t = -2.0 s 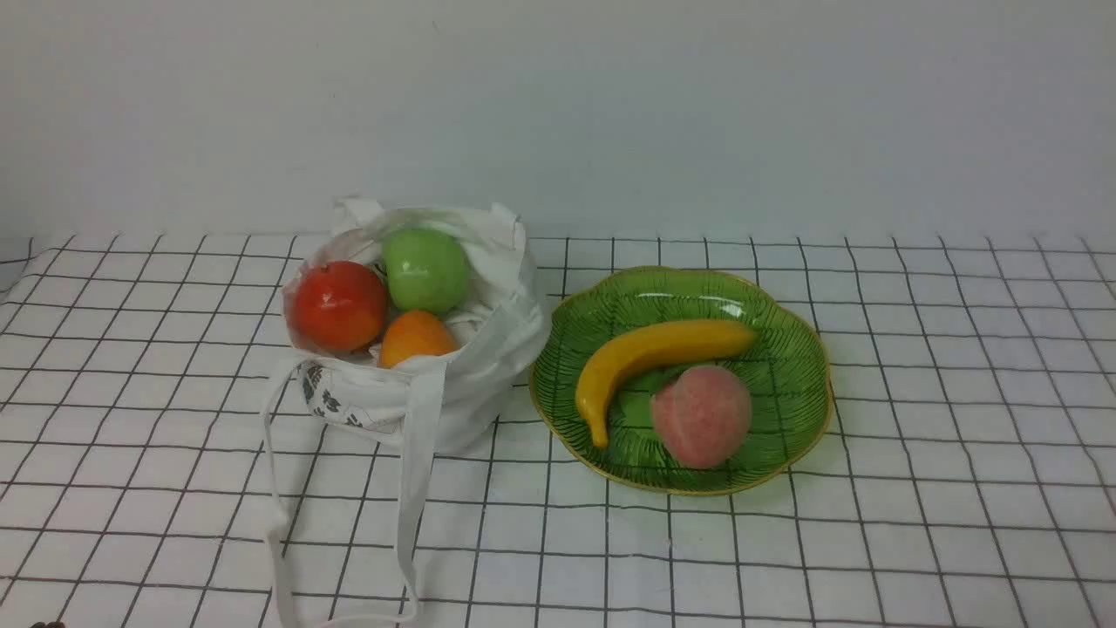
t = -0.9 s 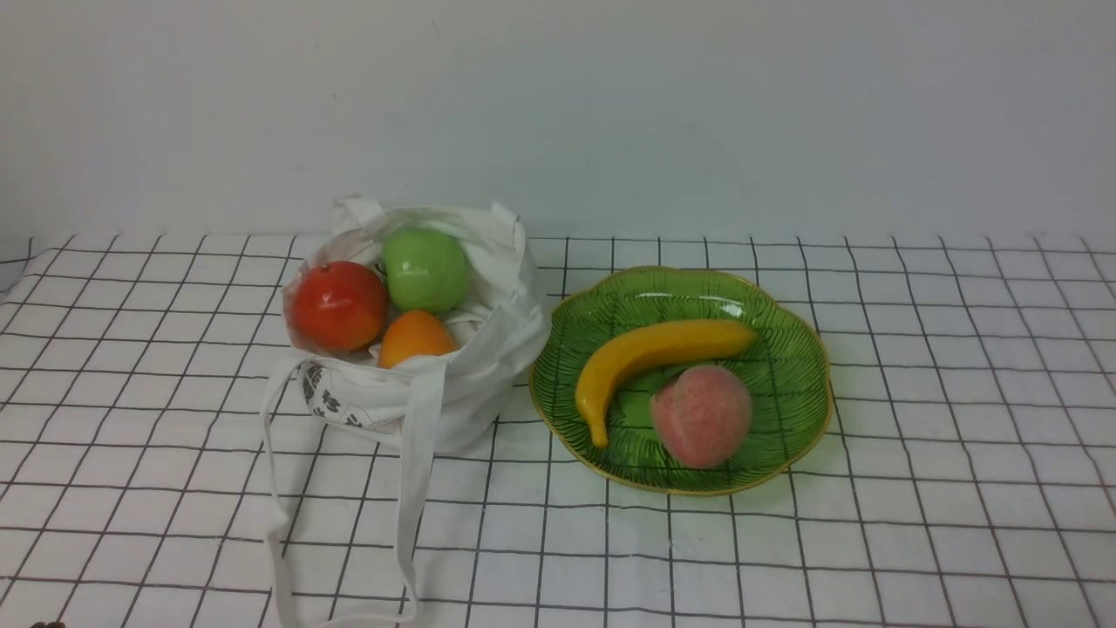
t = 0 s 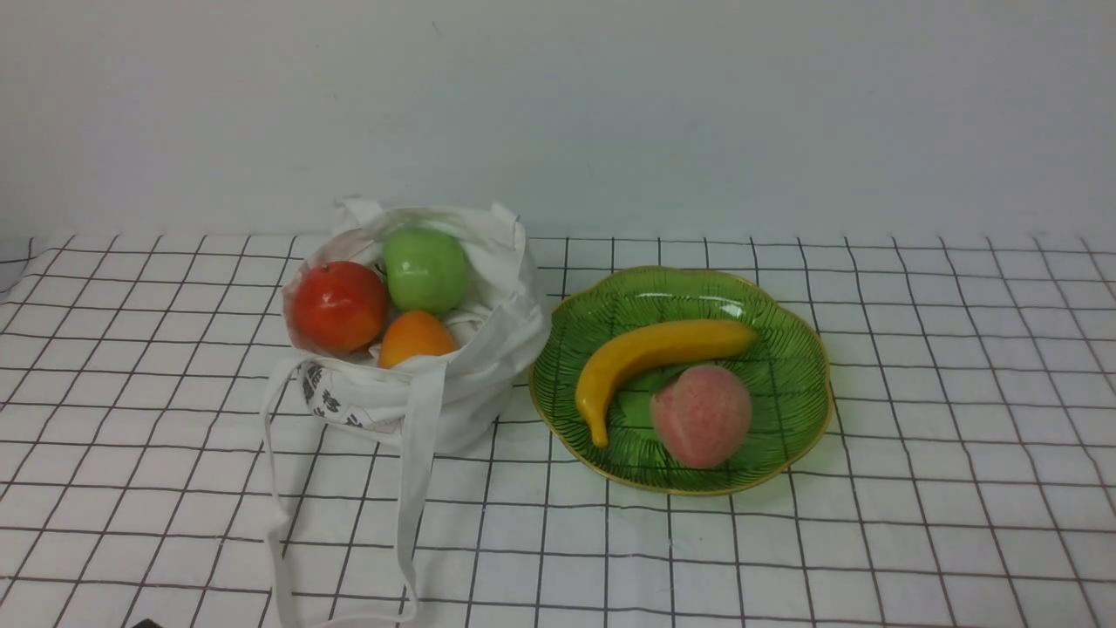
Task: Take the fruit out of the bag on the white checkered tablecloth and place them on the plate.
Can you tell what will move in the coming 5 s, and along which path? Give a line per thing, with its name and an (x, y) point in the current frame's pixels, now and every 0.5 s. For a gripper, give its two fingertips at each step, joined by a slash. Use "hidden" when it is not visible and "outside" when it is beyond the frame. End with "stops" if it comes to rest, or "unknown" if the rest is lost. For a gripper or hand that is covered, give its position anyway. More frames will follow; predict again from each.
red pomegranate: (338, 307) (338, 307) (338, 307) (338, 308) (337, 309) (341, 317) (318, 301) (499, 327) (615, 382) (642, 390) (657, 395)
pink peach: (701, 415) (701, 415) (701, 415) (701, 415) (701, 415) (701, 415) (701, 415) (701, 415) (742, 407) (758, 407) (756, 411)
robot's left gripper: outside (165, 611)/(165, 611) (217, 626)/(217, 626) (241, 356)/(280, 352) (284, 264)/(367, 264) (303, 302)/(377, 308) (294, 303)/(361, 311) (401, 249)/(477, 239) (596, 378)/(669, 407) (609, 358)/(687, 390) (625, 364)/(706, 390)

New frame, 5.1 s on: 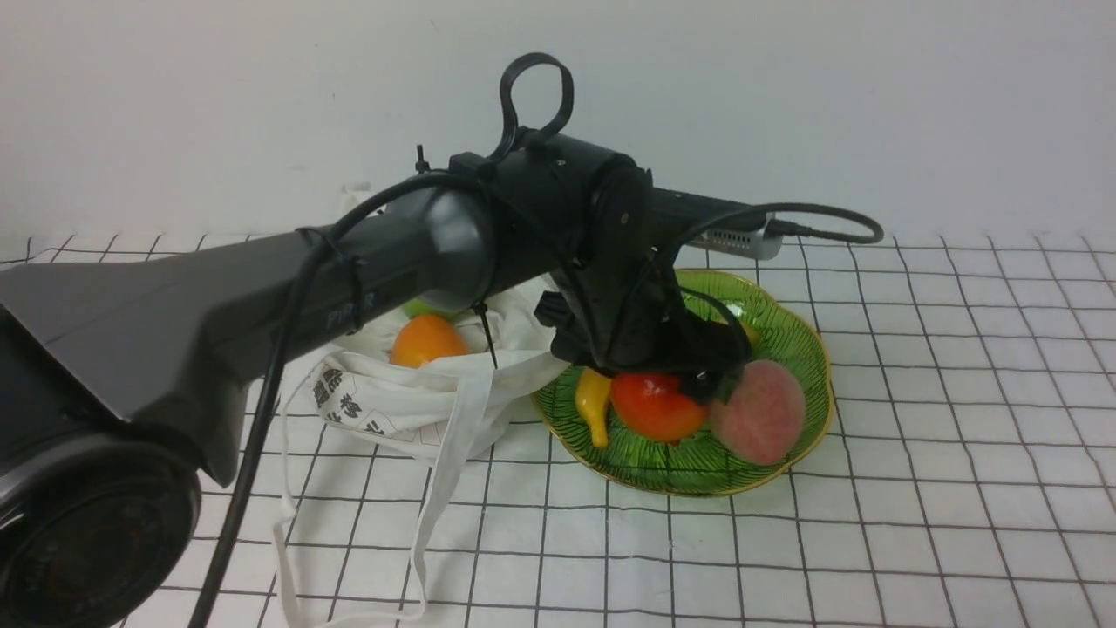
red pomegranate: (659, 396) (647, 395) (635, 394) (626, 394) (631, 396) (648, 392) (624, 405) (630, 400) (636, 396) stops
pink peach: (755, 412) (751, 411) (748, 410) (745, 410) (750, 405) (766, 387) (734, 396) (740, 392) stops
robot's left gripper: (626, 368)/(707, 393) (603, 359)/(687, 377) (596, 355)/(681, 372) (590, 364)/(670, 382) (594, 372)/(675, 389) (618, 340)/(700, 358) (602, 339)/(693, 369) (625, 327)/(657, 344) (633, 218)/(634, 218) (381, 425)/(381, 426) (208, 622)/(209, 623)

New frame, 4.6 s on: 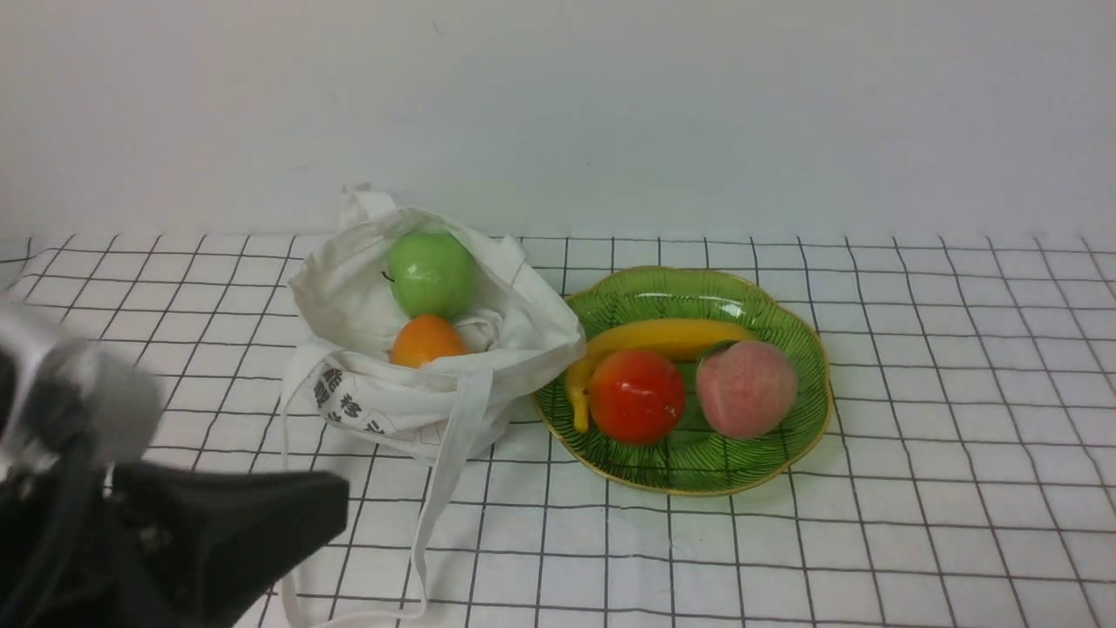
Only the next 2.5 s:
robot's left gripper: (349, 496)/(350, 496) outside outside outside outside outside

